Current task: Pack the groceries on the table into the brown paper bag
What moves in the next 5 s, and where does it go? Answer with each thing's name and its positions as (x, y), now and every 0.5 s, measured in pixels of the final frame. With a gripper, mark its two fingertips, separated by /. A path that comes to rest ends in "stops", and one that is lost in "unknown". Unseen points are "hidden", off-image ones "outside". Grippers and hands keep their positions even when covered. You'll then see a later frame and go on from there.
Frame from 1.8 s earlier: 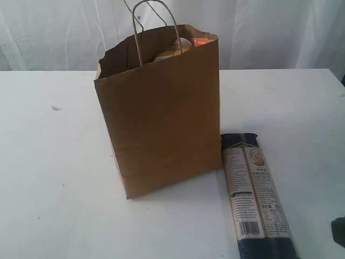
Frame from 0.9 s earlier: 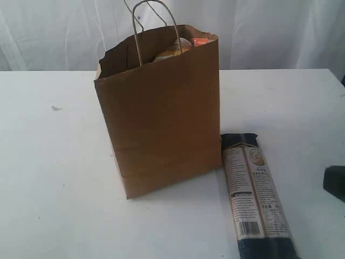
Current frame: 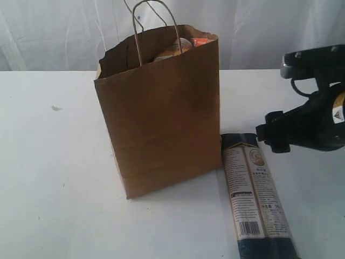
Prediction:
long noodle packet with dark blue ends: (256, 197) (256, 197) (275, 201) (302, 207) (300, 208) (299, 208) (303, 184) (303, 139) (286, 47) (247, 3) (198, 3)
robot's right gripper: (265, 138)/(313, 131) (236, 151)/(271, 150) (245, 156)/(260, 156) (270, 164)/(301, 161) (257, 166)/(293, 162) (252, 174)/(292, 163) (263, 170)/(281, 165) (278, 79)/(299, 74) outside outside outside

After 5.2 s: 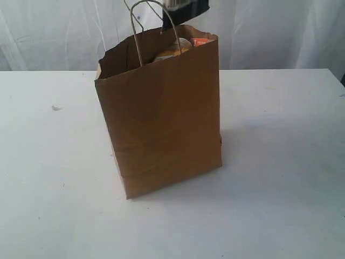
long noodle packet with dark blue ends: (184, 4) (163, 8) (169, 40) (160, 78) (162, 96) (164, 103) (165, 108) stops
robot's right gripper: outside outside outside (127, 15)/(148, 9) (137, 50)/(156, 43) (141, 56)/(160, 49) (139, 53)/(174, 41) (140, 6)/outside outside (268, 83)/(268, 83) (297, 119)/(297, 119)

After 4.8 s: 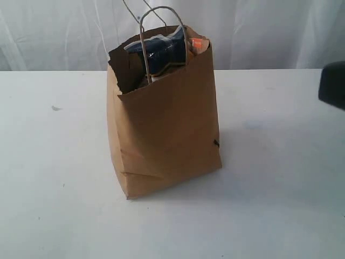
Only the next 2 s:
robot's right gripper: (310, 85)/(310, 85) (327, 182)/(327, 182) (326, 202)/(326, 202) (330, 200)/(330, 200) (330, 200)/(330, 200)

